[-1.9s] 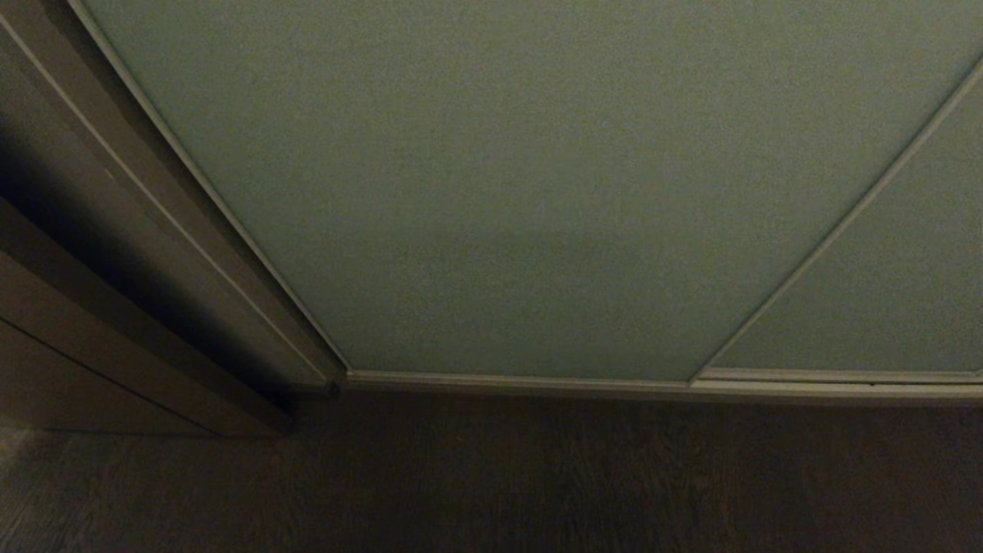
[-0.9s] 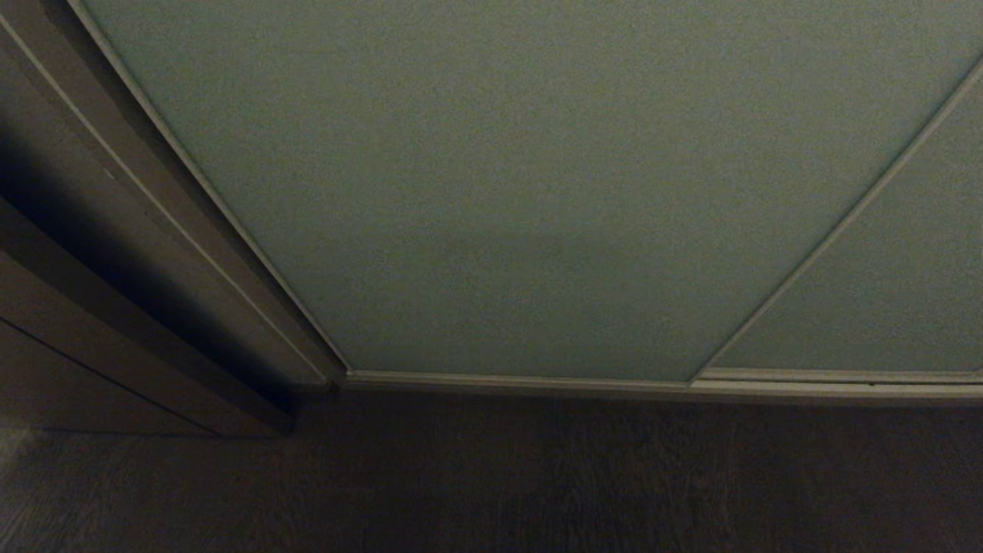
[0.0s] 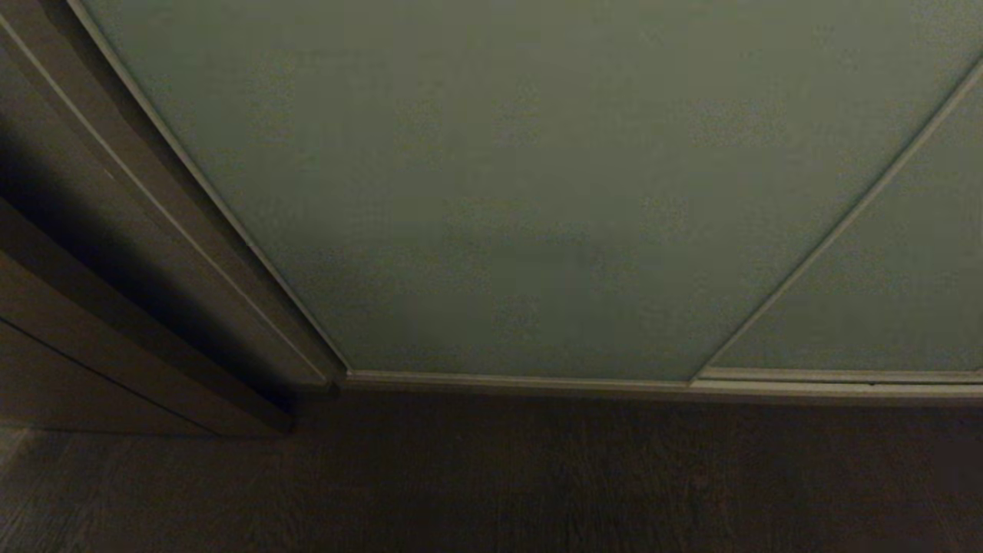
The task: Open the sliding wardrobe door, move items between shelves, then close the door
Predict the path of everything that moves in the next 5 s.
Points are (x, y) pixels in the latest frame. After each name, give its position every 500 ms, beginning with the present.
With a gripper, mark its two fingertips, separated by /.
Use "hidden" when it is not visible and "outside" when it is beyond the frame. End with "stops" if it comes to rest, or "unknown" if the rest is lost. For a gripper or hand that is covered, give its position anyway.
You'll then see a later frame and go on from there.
pale green sliding wardrobe door: (536, 163) (536, 163) (536, 163) (536, 163) (536, 163) (537, 163) (543, 164) (550, 165) (578, 168) (601, 171) (617, 173)
robot's left gripper: outside outside outside outside outside outside outside outside outside outside (174, 14)/(176, 13)

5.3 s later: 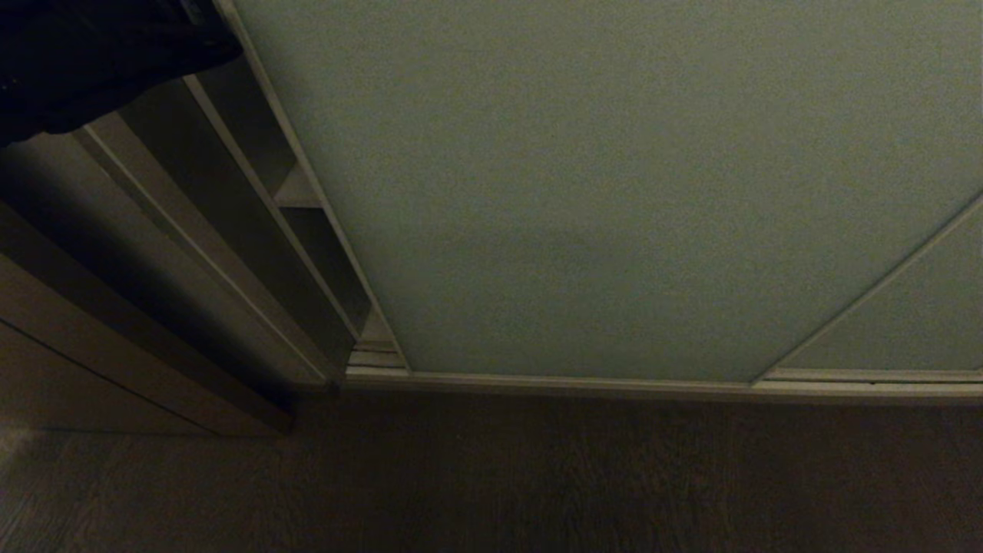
pale green sliding wardrobe door: (624, 174) (668, 179) (712, 184) (756, 190) (801, 202) (836, 216) (864, 233) (873, 253) (883, 273) (889, 285) (892, 287)
robot's left gripper: (216, 16)/(217, 16) (285, 24)/(287, 24) (387, 41)/(388, 41) (311, 80)/(313, 80) (148, 353)/(150, 354) outside outside outside stops

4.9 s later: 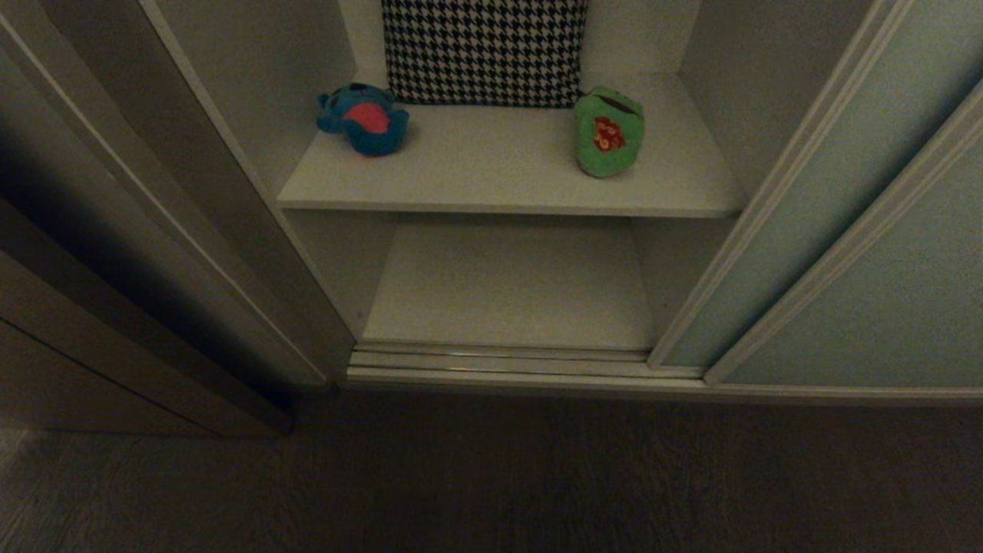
robot's left gripper: outside outside outside outside outside (214, 117)/(215, 117) (327, 124)/(328, 123) (327, 124)/(355, 113) (322, 139)/(366, 120) (316, 144)/(366, 119) (331, 151)/(383, 127)

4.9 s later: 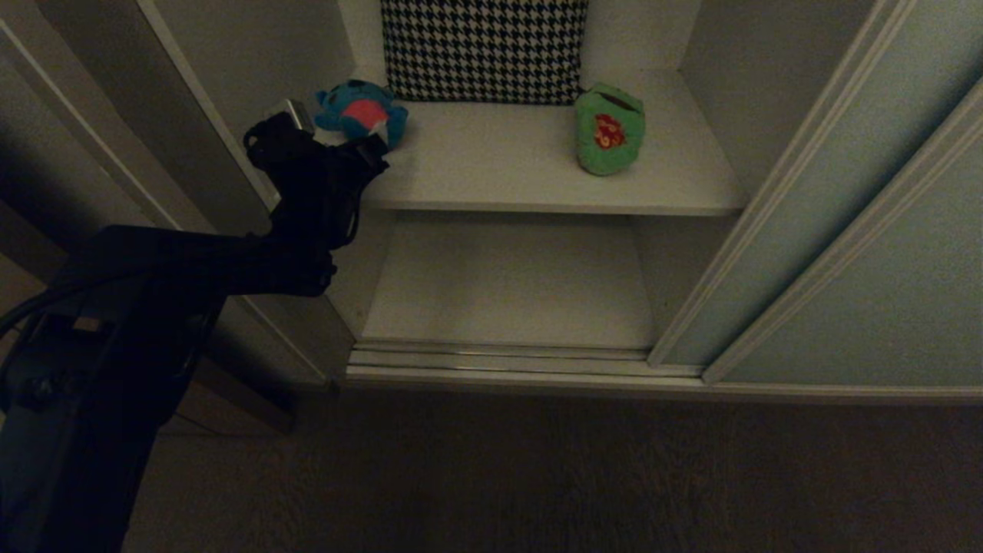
pale green sliding wardrobe door: (891, 286) (894, 309) (895, 344) stops
blue plush koala with pink belly: (364, 117) (359, 124) (360, 132) (363, 132) (367, 131) (347, 91) (321, 71) (227, 175) (134, 363) (147, 524) (133, 537)
robot's left gripper: (329, 151)/(381, 126) (332, 149)/(386, 126) (332, 148)/(385, 124) (346, 153)/(377, 139) (361, 150)/(363, 150) (343, 111)/(345, 110) (329, 74)/(331, 73) (210, 161)/(213, 160) (50, 451)/(54, 452) outside outside

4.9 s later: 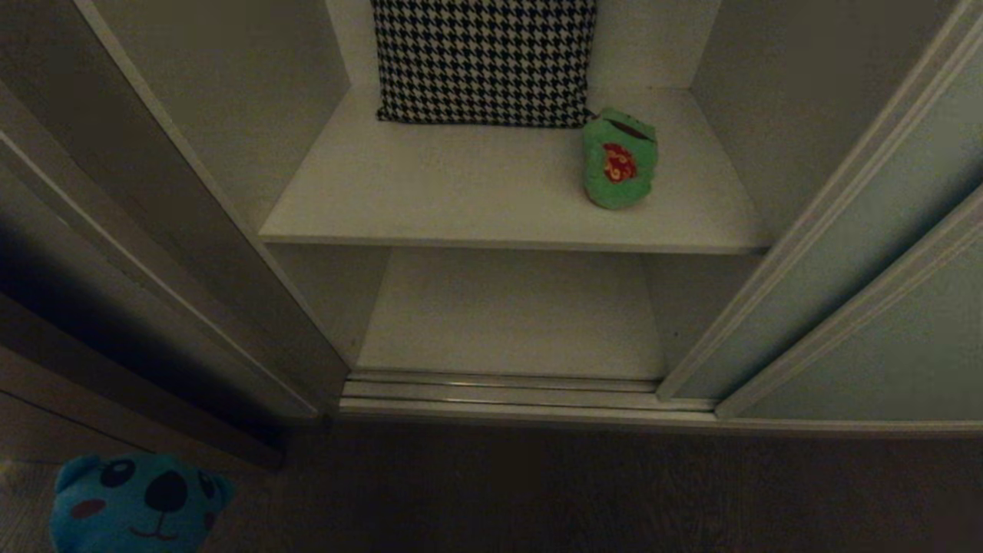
blue plush koala with pink belly: (135, 538) (128, 535) (126, 535) (126, 535) (126, 535) (127, 535) (129, 537) (130, 538) (199, 484) (269, 415) (331, 322)
robot's left gripper: outside outside outside outside outside outside outside outside outside (256, 424)/(259, 425) (332, 314)/(334, 315)

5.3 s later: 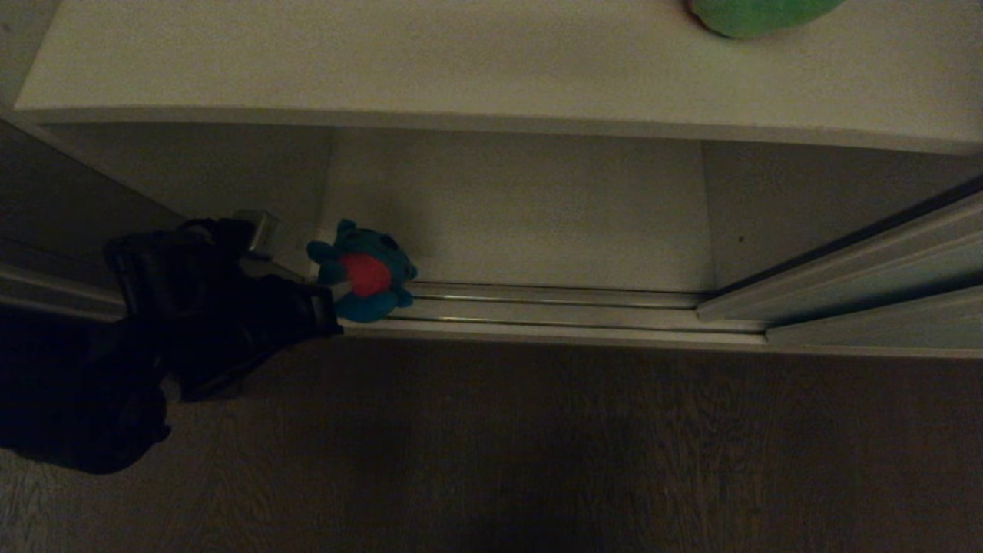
blue plush koala with pink belly: (364, 272) (378, 247) (390, 225) (386, 222) (381, 220) (376, 218) (371, 219) stops
robot's left gripper: (342, 285)/(345, 285) (366, 250)/(368, 250) (378, 244)/(380, 244) (378, 244)/(380, 244) (369, 238)/(370, 238) (354, 237)/(384, 234) (340, 238)/(384, 232) (361, 244)/(362, 244) (336, 282)/(337, 282) (208, 322)/(210, 322) (24, 551)/(26, 551)

